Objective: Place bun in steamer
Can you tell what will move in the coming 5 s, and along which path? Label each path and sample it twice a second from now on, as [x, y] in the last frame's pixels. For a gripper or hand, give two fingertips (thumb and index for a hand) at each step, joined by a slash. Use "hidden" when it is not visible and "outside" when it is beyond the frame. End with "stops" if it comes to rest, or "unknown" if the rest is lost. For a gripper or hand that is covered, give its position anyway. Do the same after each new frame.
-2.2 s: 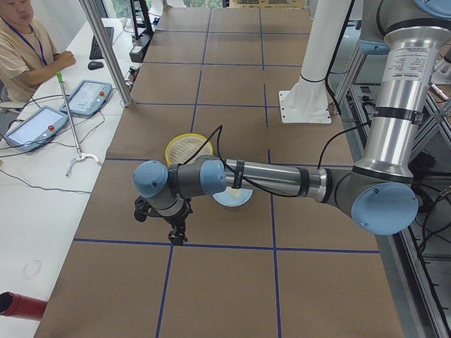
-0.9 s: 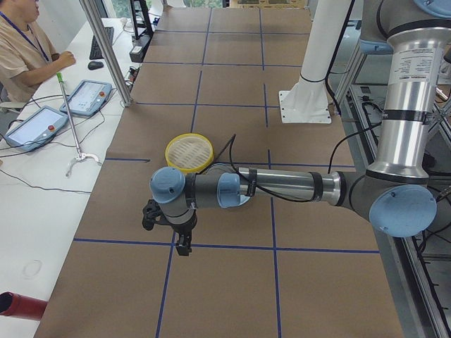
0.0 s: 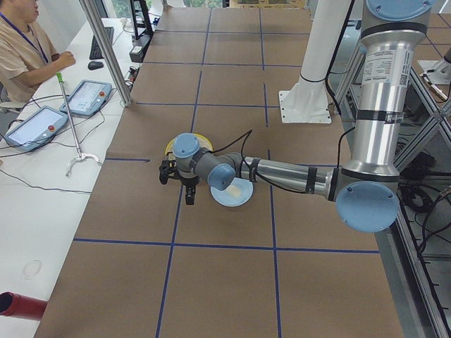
pale round bun: [235, 192] [235, 192] [235, 192] [235, 192] [235, 192] [235, 191] [234, 189] [233, 186] [229, 181] [217, 166] [207, 157]
black robot gripper: [190, 205]/[191, 199] [203, 199]/[205, 192] [217, 193]/[220, 186] [223, 193]/[225, 186] [224, 195]/[227, 188] [226, 198]/[229, 191] [228, 194]/[230, 188] [229, 191]/[231, 186] [227, 185]/[229, 181] [215, 171]/[217, 167] [206, 162]/[207, 158]

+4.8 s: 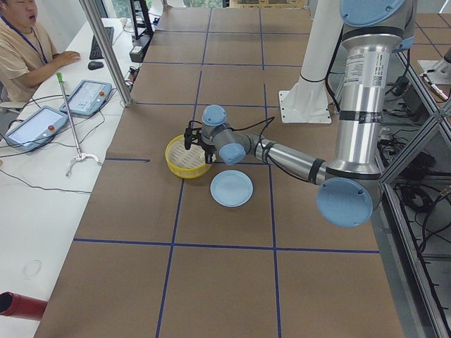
pale round bun: [210, 158] [204, 156] [198, 154] [193, 151] stops
black robot gripper: [209, 163]/[210, 159] [203, 161]/[204, 157] [198, 158]/[199, 154] [194, 157]/[194, 152] [195, 158]/[195, 152] [195, 159]/[195, 153] [191, 159]/[191, 152] [183, 158]/[184, 152] [176, 165]/[178, 159] [173, 202]/[175, 194] [170, 238]/[173, 230]
human hand on the left: [70, 52]/[80, 54] [70, 52]/[79, 54] [70, 52]/[79, 54] [70, 51]/[78, 54] [70, 51]/[78, 54] [70, 51]/[78, 54] [69, 51]/[78, 54] [69, 50]/[77, 54] [68, 50]/[75, 53] [65, 49]/[72, 52] [62, 49]/[69, 51]

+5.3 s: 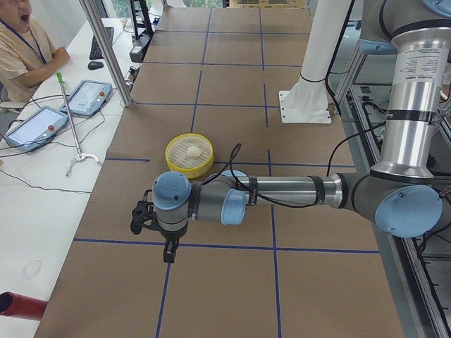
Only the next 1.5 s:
human hand on the left: [61, 49]/[66, 51] [53, 60]/[59, 61] [49, 69]/[55, 70] [54, 71]/[58, 74]
human hand on the right: [58, 51]/[64, 49] [57, 55]/[61, 57] [56, 58]/[58, 63] [56, 58]/[58, 63]

